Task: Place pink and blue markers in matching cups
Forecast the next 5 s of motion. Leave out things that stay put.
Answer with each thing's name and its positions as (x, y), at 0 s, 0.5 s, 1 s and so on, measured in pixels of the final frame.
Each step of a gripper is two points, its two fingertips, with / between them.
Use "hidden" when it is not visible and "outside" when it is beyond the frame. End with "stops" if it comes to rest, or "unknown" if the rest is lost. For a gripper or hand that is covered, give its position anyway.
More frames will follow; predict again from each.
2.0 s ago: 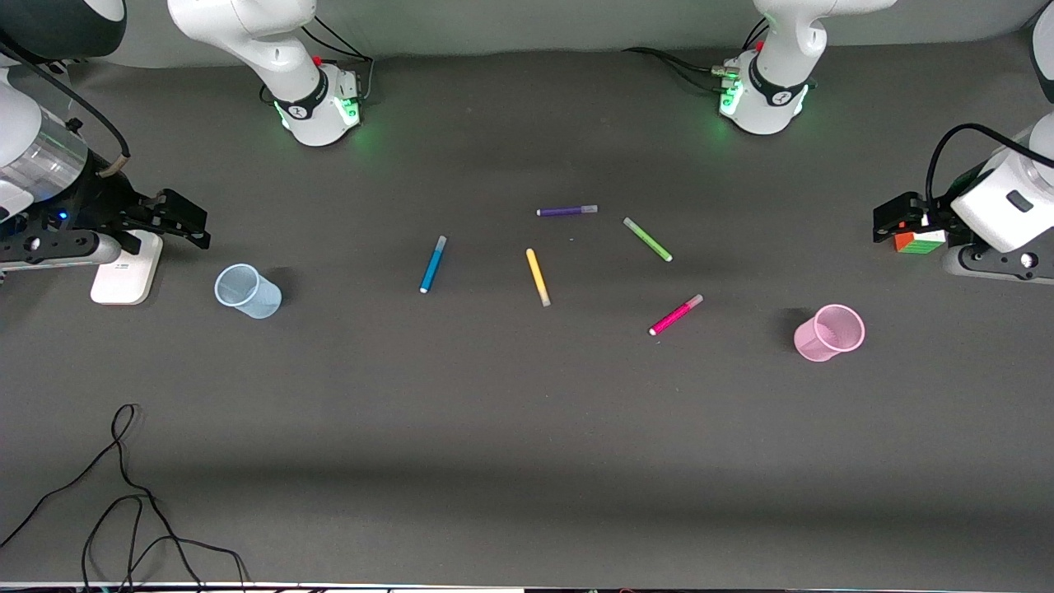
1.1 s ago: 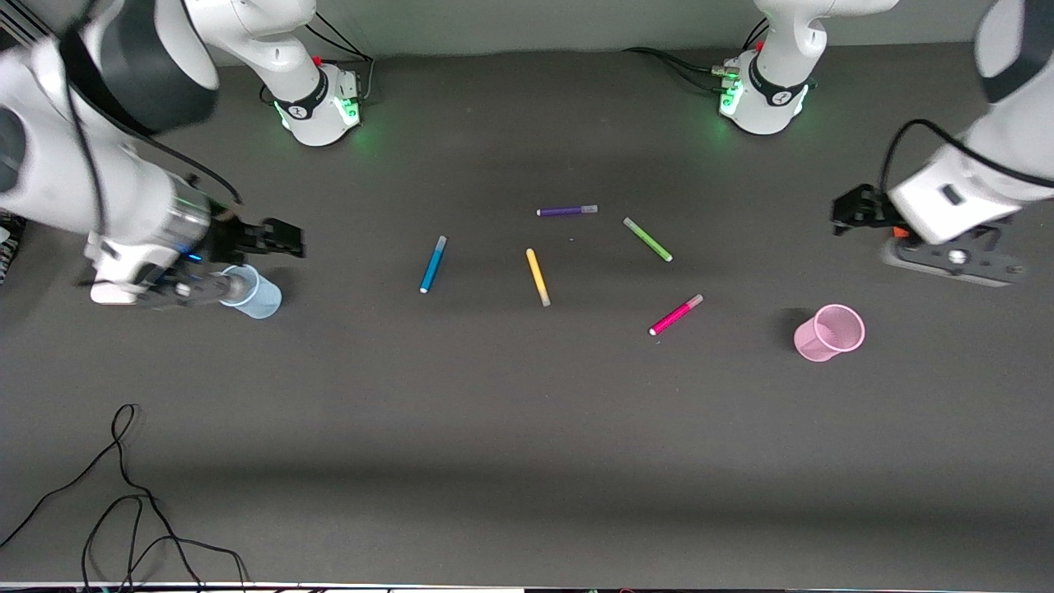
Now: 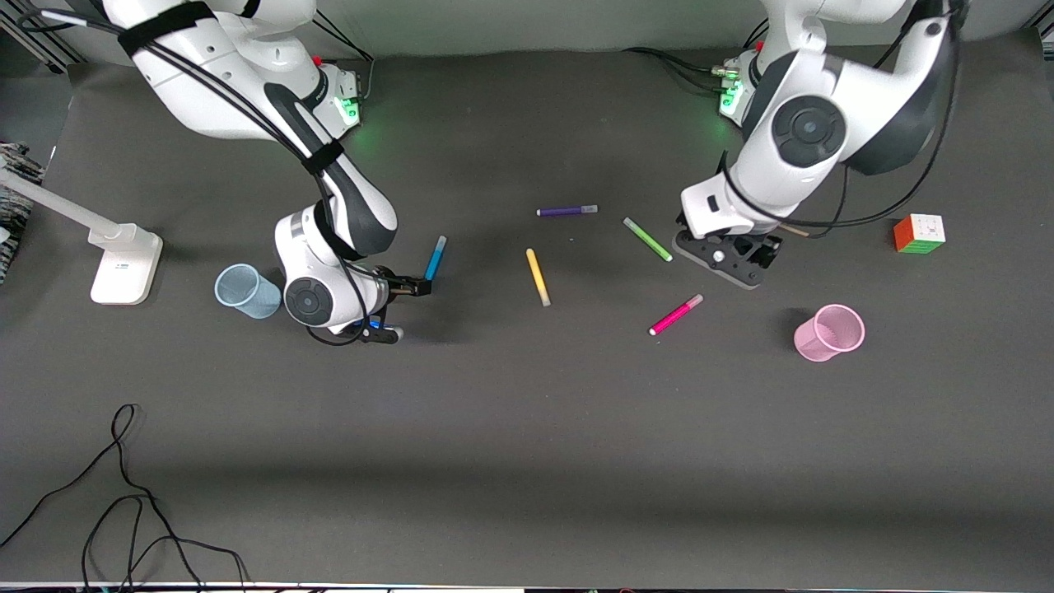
blue marker: (433, 264) (433, 264) (433, 264) (433, 264) (423, 263) (360, 262) (270, 264) (203, 267) (213, 274) (222, 282) (233, 291)
pink marker: (675, 315) (675, 315) (675, 315) (675, 315) (676, 316) (693, 318) (764, 310) (822, 301) (835, 292) (848, 283) (844, 294)
robot's left gripper: (690, 237)/(738, 262) (678, 260)/(718, 283) (666, 283)/(701, 306) (670, 288)/(702, 311) (679, 299)/(695, 311) (684, 305)/(690, 310) (729, 311)/(737, 315) (837, 269)/(847, 272) (862, 253)/(871, 255) (850, 260)/(859, 261) (840, 268)/(849, 269)
robot's right gripper: (383, 277)/(422, 282) (404, 277)/(441, 285) (413, 278)/(438, 284) (422, 281)/(431, 283) (420, 281)/(427, 283) (344, 276)/(353, 278) (237, 273)/(248, 274) (183, 291)/(195, 290) (202, 299)/(212, 297) (215, 302)/(224, 301) (219, 307)/(230, 306)

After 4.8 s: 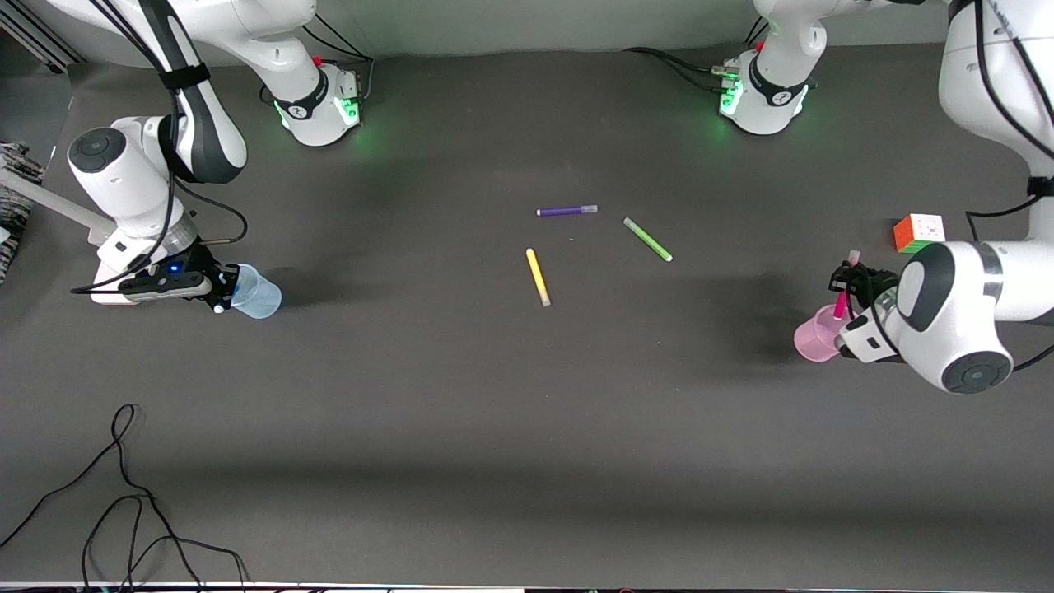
pink marker: (846, 285) (841, 306) (818, 283) (804, 270) stops
robot's left gripper: (843, 265)/(853, 266) (830, 272)/(857, 275) (825, 276)/(876, 281) (828, 277)/(879, 282) (825, 270)/(875, 275) (800, 259)/(844, 264) (797, 260)/(825, 264) (797, 265)/(817, 267) (805, 265)/(811, 266) (816, 268)/(855, 273) (814, 266)/(862, 272)
robot's right gripper: (217, 307)/(226, 306) (206, 306)/(235, 303) (184, 302)/(232, 298) (168, 294)/(219, 289) (144, 280)/(198, 274) (130, 278)/(187, 272) (123, 254)/(183, 244) (117, 241)/(178, 230) (127, 240)/(188, 228) (121, 241)/(181, 230) (106, 240)/(167, 231)

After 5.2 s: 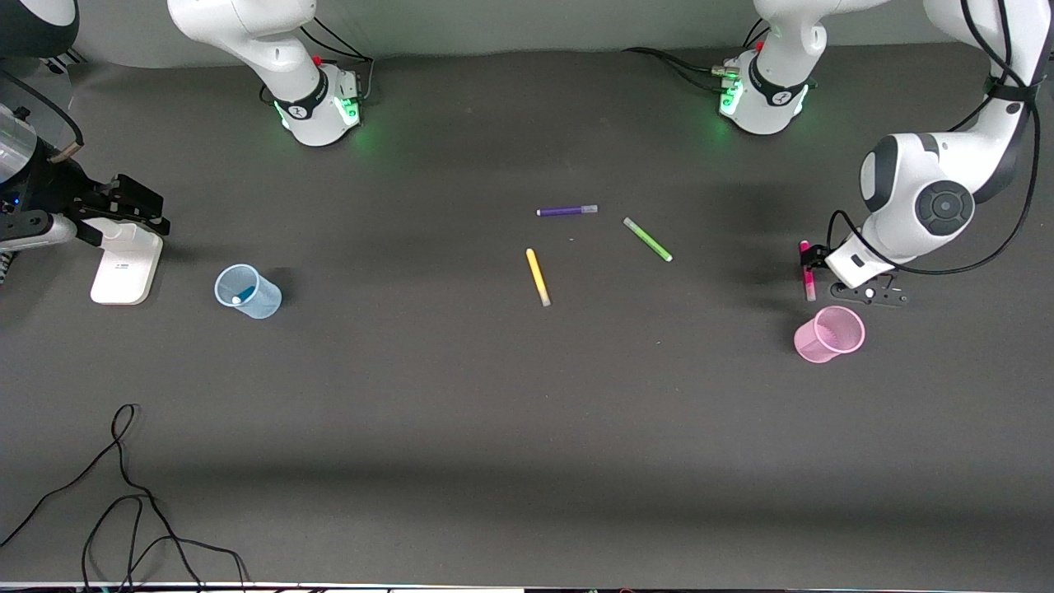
pink marker: (807, 270) (807, 270) (807, 270) (814, 270) (834, 259) (852, 259) (845, 284) (839, 308) (832, 321) stops
robot's left gripper: (808, 268)/(854, 273) (797, 275)/(840, 281) (798, 277)/(828, 281) (806, 279)/(814, 280) (821, 268)/(829, 269) (860, 255)/(869, 257) (842, 299)/(852, 301) (836, 312)/(845, 313) (823, 314)/(868, 319) (862, 314)/(918, 317) (888, 267)/(952, 270)
robot's right gripper: (105, 240)/(166, 230) (100, 240)/(162, 231) (94, 241)/(156, 232) (94, 242)/(155, 233) (91, 243)/(153, 235) (84, 243)/(147, 235) (85, 245)/(147, 237) (88, 247)/(150, 240) (82, 247)/(143, 241) (90, 250)/(150, 243) (92, 255)/(153, 247)

